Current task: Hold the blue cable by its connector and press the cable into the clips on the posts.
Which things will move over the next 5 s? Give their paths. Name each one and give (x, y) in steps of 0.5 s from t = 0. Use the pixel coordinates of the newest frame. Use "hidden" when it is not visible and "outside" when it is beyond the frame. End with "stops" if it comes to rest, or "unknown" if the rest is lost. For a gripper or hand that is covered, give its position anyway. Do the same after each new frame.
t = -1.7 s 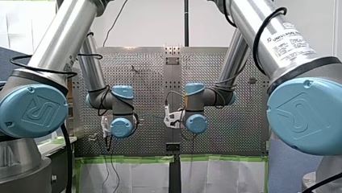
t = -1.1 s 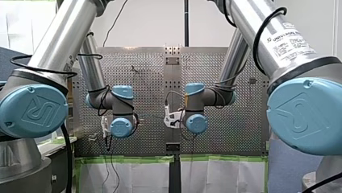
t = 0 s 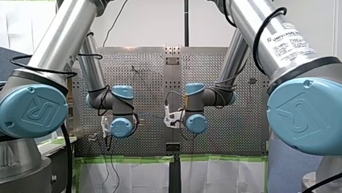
robot's right gripper: (182, 114) (182, 114) (182, 114) (182, 114) (182, 114) (182, 114) (182, 114) (182, 114) (182, 114) (182, 114) (184, 122)

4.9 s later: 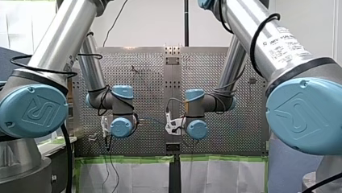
blue cable: (114, 151) (112, 154) (111, 156) (110, 155) (112, 149) (114, 142) (113, 136) (111, 131) (107, 126) (105, 123) (106, 126)
robot's left gripper: (134, 117) (134, 119) (131, 132) (132, 130) (131, 121) (133, 106) (129, 85) (120, 70) (119, 65) (116, 58) (120, 69)
robot's right gripper: (184, 122) (184, 122) (184, 122) (185, 118) (180, 102) (177, 81) (174, 79) (169, 75) (168, 71) (166, 70) (163, 70)

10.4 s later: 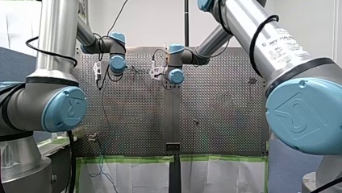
blue cable: (110, 126) (109, 127) (112, 125) (113, 124) (112, 123) (112, 124) (112, 125) (114, 126) (115, 128) stops
robot's left gripper: (118, 71) (121, 73) (124, 70) (122, 69) (122, 71) (120, 73) (120, 74) (118, 76) (123, 73) (124, 68) (128, 66)
robot's right gripper: (163, 71) (164, 72) (167, 72) (170, 68) (172, 68) (172, 69) (171, 69) (171, 70) stops

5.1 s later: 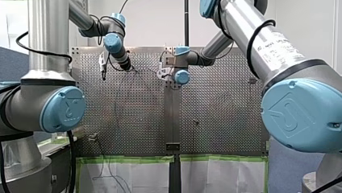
robot's left gripper: (129, 66) (129, 66) (130, 66) (132, 65) (138, 64) (141, 63) (140, 68) (143, 68) stops

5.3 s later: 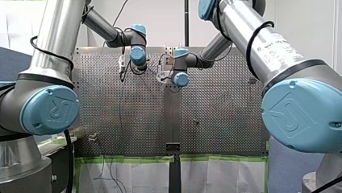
blue cable: (120, 127) (120, 125) (119, 123) (118, 120) (118, 115) (118, 111) (118, 108) (118, 106) (119, 105) (119, 104) (120, 102)
robot's left gripper: (144, 66) (144, 65) (150, 74) (152, 77) (155, 91) (161, 100) (167, 111) (171, 119) (173, 118) stops
robot's right gripper: (170, 75) (171, 76) (174, 82) (183, 93) (187, 103) (191, 112) (195, 117) (199, 121) (203, 125) (210, 127) (216, 125)

